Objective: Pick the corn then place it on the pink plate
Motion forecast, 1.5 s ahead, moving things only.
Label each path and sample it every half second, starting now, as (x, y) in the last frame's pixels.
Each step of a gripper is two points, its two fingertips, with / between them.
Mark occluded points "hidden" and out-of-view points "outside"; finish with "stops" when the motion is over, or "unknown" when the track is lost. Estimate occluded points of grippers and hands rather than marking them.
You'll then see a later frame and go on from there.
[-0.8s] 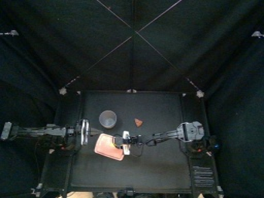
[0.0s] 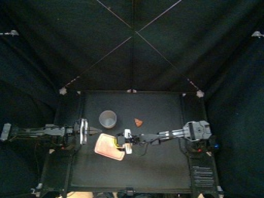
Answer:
right gripper: (115, 135)/(115, 148) (135, 133)/(134, 145) (152, 133)/(153, 145) (158, 134)/(159, 146)

